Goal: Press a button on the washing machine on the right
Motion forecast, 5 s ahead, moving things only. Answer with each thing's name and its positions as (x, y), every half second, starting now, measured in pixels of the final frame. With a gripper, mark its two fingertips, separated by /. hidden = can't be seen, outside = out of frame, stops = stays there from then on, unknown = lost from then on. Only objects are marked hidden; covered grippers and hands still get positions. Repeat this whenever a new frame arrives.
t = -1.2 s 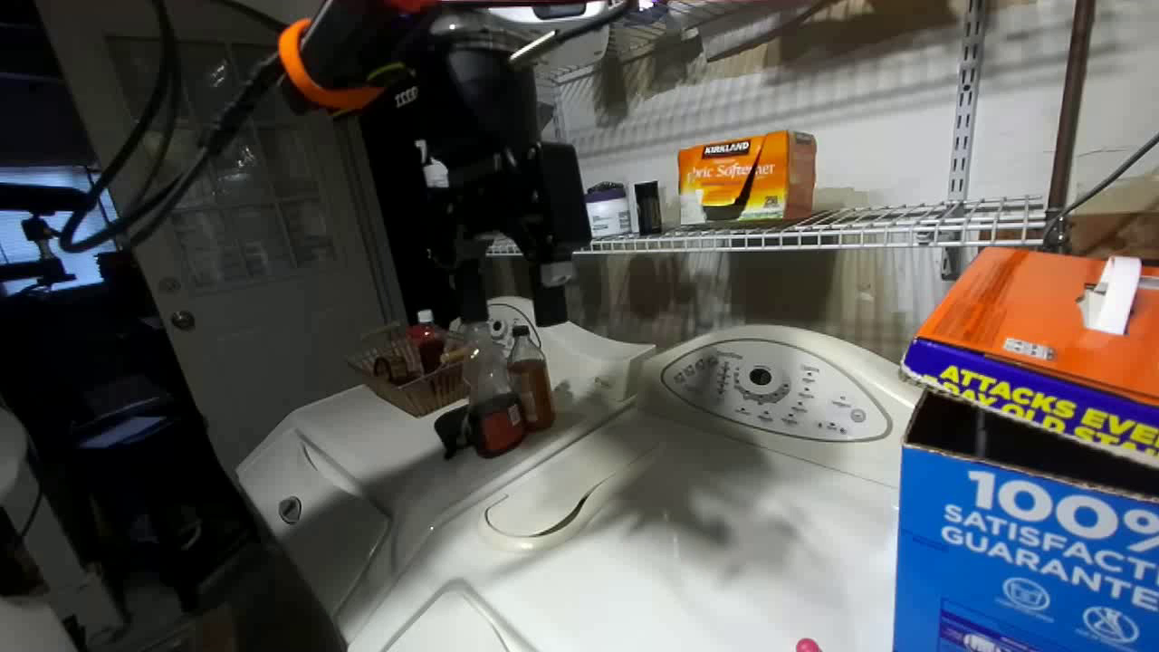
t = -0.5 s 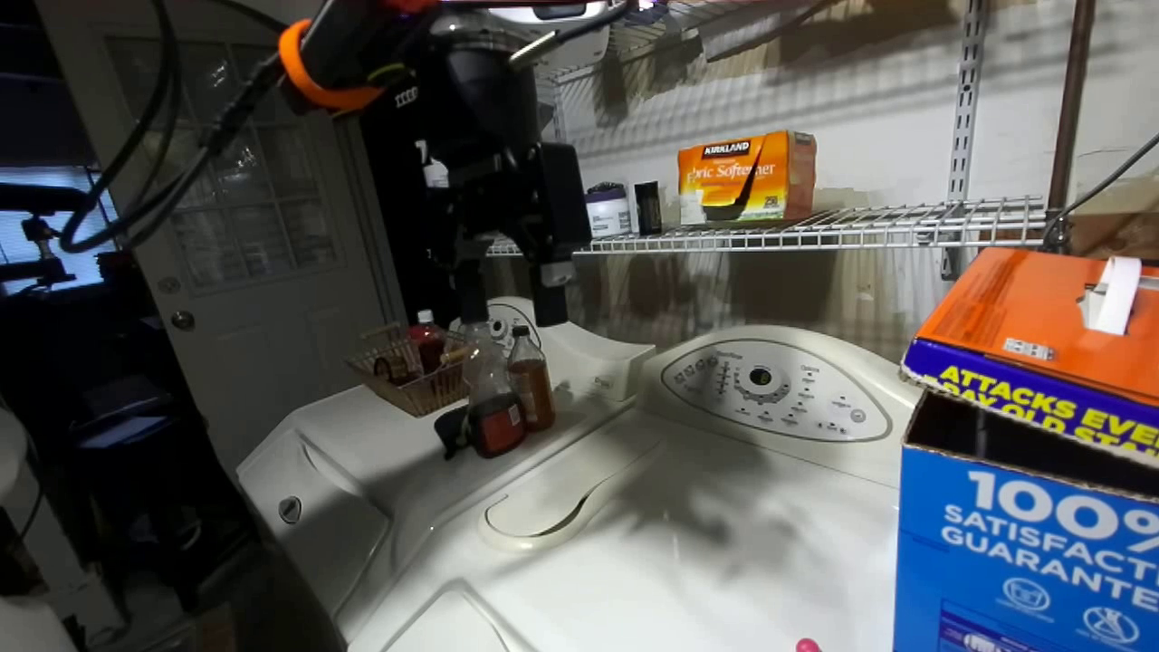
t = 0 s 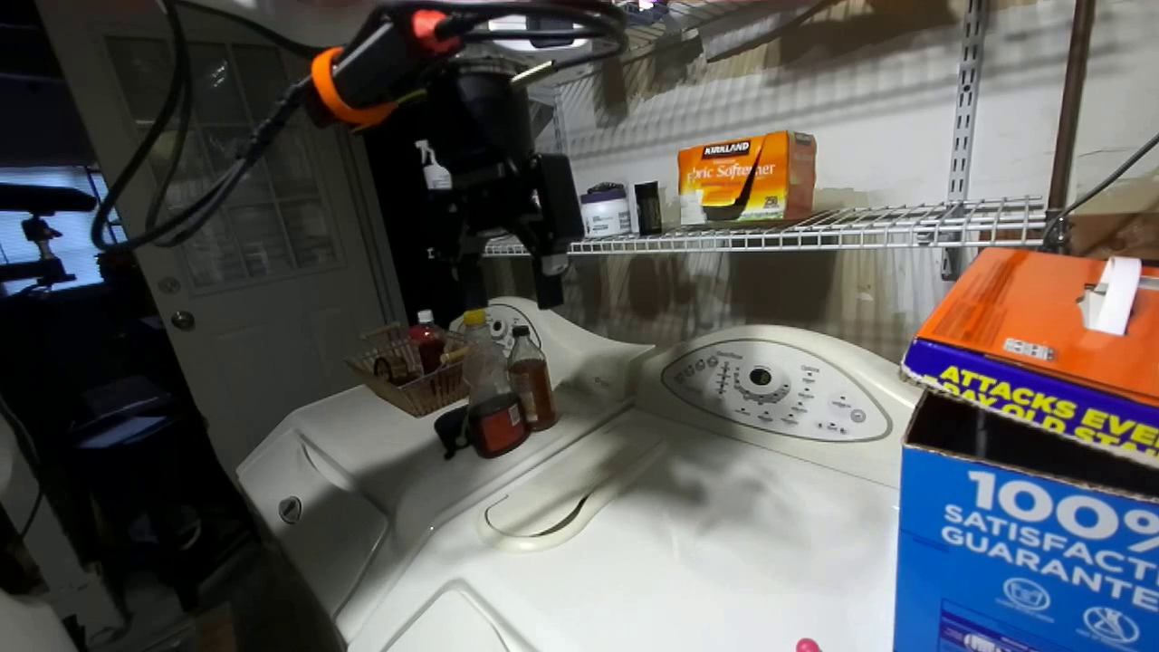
gripper: (552, 306)/(483, 309) (592, 302)/(534, 303) (619, 333)/(595, 329) (645, 346)/(645, 346) (663, 356)/(663, 356) (665, 357)/(665, 356) (663, 363)/(662, 363) (681, 391)/(681, 391) (711, 396)/(711, 396) (726, 391)/(726, 391) (735, 391)/(734, 391)

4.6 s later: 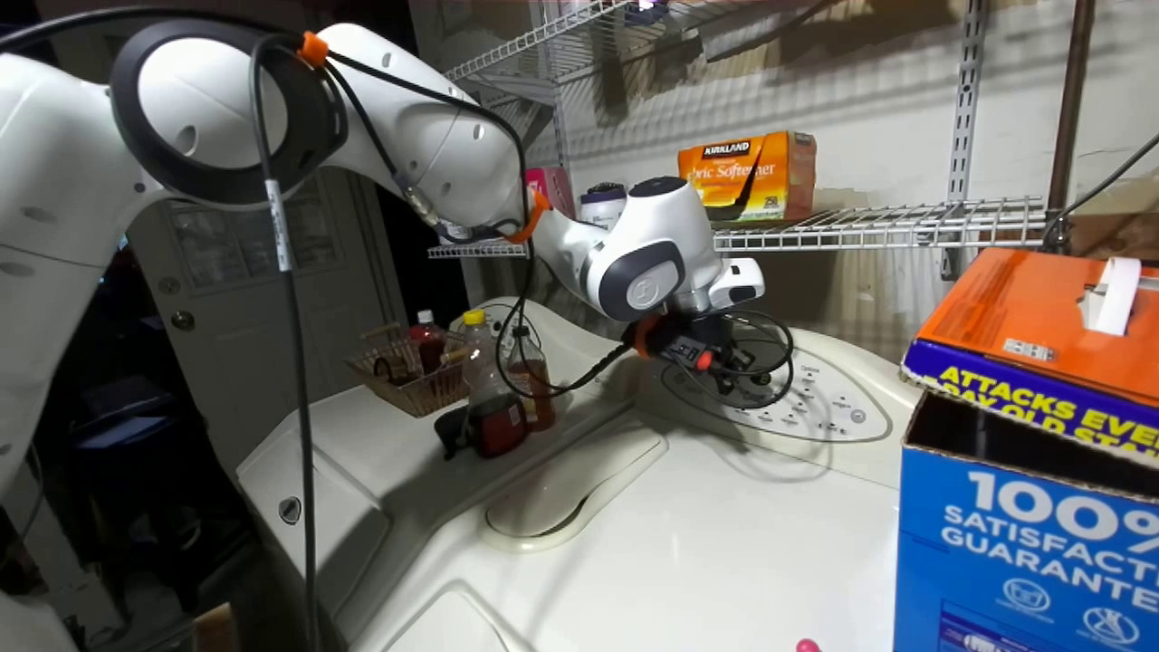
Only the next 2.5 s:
gripper: (728, 391)/(728, 390) (735, 392)/(735, 392) (736, 392)/(735, 392) (737, 393)/(736, 393) (751, 400)/(743, 398) (724, 413)/(687, 400)

